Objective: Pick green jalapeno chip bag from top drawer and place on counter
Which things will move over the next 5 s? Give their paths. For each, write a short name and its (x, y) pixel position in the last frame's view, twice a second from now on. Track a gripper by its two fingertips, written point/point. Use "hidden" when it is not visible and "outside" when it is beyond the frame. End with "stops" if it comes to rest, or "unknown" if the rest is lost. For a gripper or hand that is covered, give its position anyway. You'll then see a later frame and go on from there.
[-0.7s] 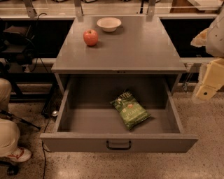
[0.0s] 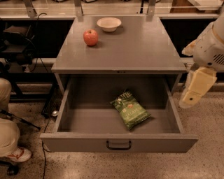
green jalapeno chip bag: (130, 109) (130, 109) (130, 109) (130, 109) (130, 109) (130, 109) (130, 109) (129, 110) (128, 111) (131, 109) (143, 98)
robot gripper: (184, 106)/(181, 102) (161, 115)/(158, 111) (144, 116)/(141, 111) (135, 113)/(133, 108) (131, 113)/(130, 108) (126, 112)/(125, 107) (121, 112)/(121, 106) (120, 113)/(121, 107) (120, 113)/(121, 109) (125, 110)/(127, 106) (140, 98)/(141, 95)

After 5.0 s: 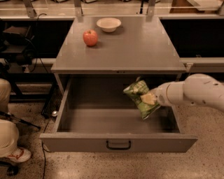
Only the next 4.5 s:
green jalapeno chip bag: (143, 98) (163, 78) (168, 70) (164, 62) (151, 42) (143, 38) (135, 33) (135, 38) stops
robot gripper: (140, 98)/(141, 95) (160, 79)/(161, 76) (166, 71)/(167, 68) (162, 64)/(163, 61) (151, 46)/(152, 43) (142, 40)/(143, 37) (134, 35)/(135, 31) (128, 39)/(129, 33) (139, 38)/(140, 33) (152, 35)/(153, 32)

